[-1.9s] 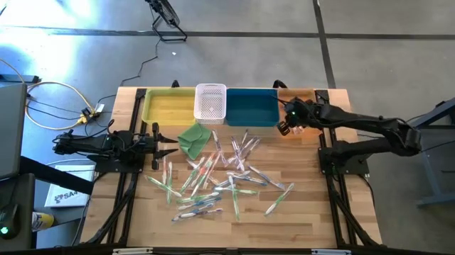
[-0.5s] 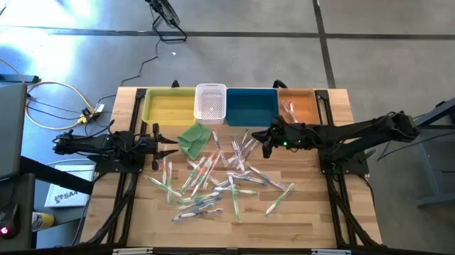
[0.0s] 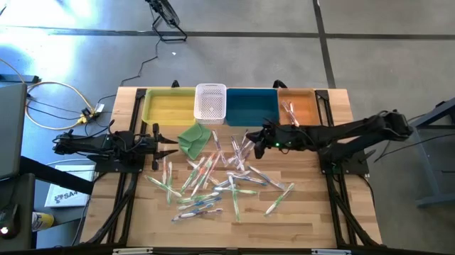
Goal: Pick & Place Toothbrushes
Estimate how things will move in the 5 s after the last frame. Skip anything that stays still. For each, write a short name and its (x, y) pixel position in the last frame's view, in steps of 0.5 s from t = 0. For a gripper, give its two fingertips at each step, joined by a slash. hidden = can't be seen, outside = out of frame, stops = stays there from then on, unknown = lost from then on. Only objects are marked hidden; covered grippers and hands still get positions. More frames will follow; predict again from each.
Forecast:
wrapped purple toothbrush: (238, 155) (238, 155) (238, 155) (238, 155) (238, 155) (238, 155) (239, 155) (241, 156) (242, 154) (240, 145) (249, 124)
robot's right gripper: (246, 136)/(246, 136) (243, 139)/(243, 139) (241, 147)/(242, 146) (238, 154)/(242, 151) (239, 156)/(243, 153) (238, 158)/(241, 155) (238, 160)/(242, 158) (242, 163)/(246, 160) (244, 161)/(244, 160) (242, 154)/(242, 153) (255, 131)/(255, 131)

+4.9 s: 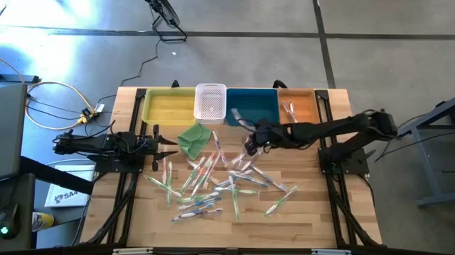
wrapped purple toothbrush: (246, 127) (262, 111) (278, 105) (284, 108) (291, 112) (295, 115) (296, 116) stops
robot's right gripper: (251, 135)/(251, 135) (267, 121)/(267, 120) (279, 113)/(280, 113) (287, 116)/(288, 116) (295, 116)/(296, 116) (302, 120)/(302, 120) (302, 117)/(304, 117) (299, 119)/(303, 118) (281, 117)/(281, 117) (268, 129)/(268, 129) (261, 134)/(261, 134)

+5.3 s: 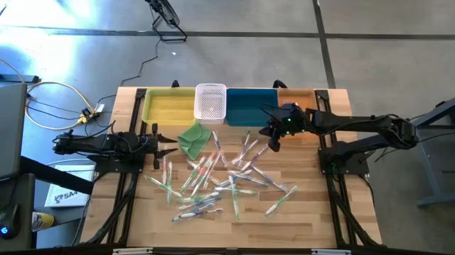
robot's right gripper: (259, 132)/(259, 132) (255, 128)/(255, 128) (255, 129)/(255, 129) (259, 139)/(259, 139) (257, 140)/(257, 140) (265, 143)/(265, 143) (260, 143)/(260, 140) (261, 147)/(261, 138) (261, 147)/(261, 138) (260, 148)/(261, 139) (263, 153)/(262, 145)

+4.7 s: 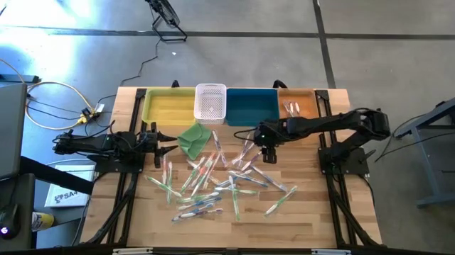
wrapped purple toothbrush: (255, 157) (255, 157) (255, 157) (255, 155) (254, 152) (255, 150) (250, 150) (253, 138) (272, 115) (290, 107) (297, 110)
wrapped purple toothbrush: (245, 152) (245, 152) (245, 152) (245, 150) (245, 145) (245, 140) stops
wrapped purple toothbrush: (244, 149) (244, 149) (244, 149) (245, 147) (246, 143) (248, 137) stops
robot's right gripper: (261, 150)/(261, 142) (264, 152)/(263, 144) (264, 154)/(263, 146) (264, 153)/(263, 147) (264, 149)/(264, 149) (266, 152)/(266, 152) (258, 154)/(258, 154) (258, 141)/(258, 141) (278, 119)/(278, 119) (297, 117)/(297, 117) (303, 121)/(303, 121)

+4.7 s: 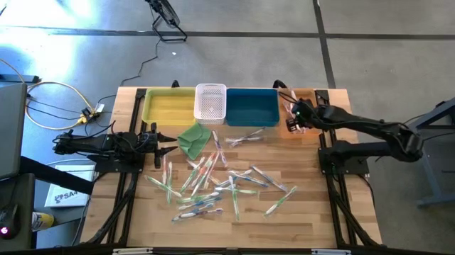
robot's right gripper: (300, 119)/(300, 119) (302, 122)/(302, 122) (302, 122)/(304, 121) (299, 123)/(303, 122) (293, 122)/(296, 121) (287, 120)/(289, 119) (282, 122)/(283, 121) (271, 123)/(272, 122) (258, 132)/(258, 130) (250, 139)/(250, 138) (242, 140)/(242, 139)

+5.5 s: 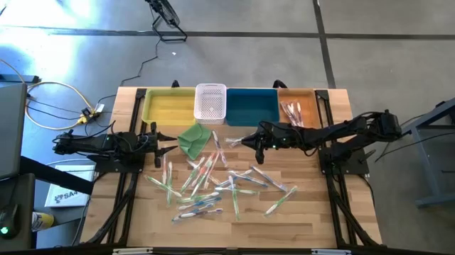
robot's right gripper: (242, 143)/(242, 141) (242, 142)/(242, 141) (242, 142)/(242, 141) (242, 138)/(242, 137) (242, 140)/(242, 139) (242, 137)/(242, 135) (248, 135)/(248, 135) (247, 138)/(247, 137) (245, 145)/(246, 138) stops

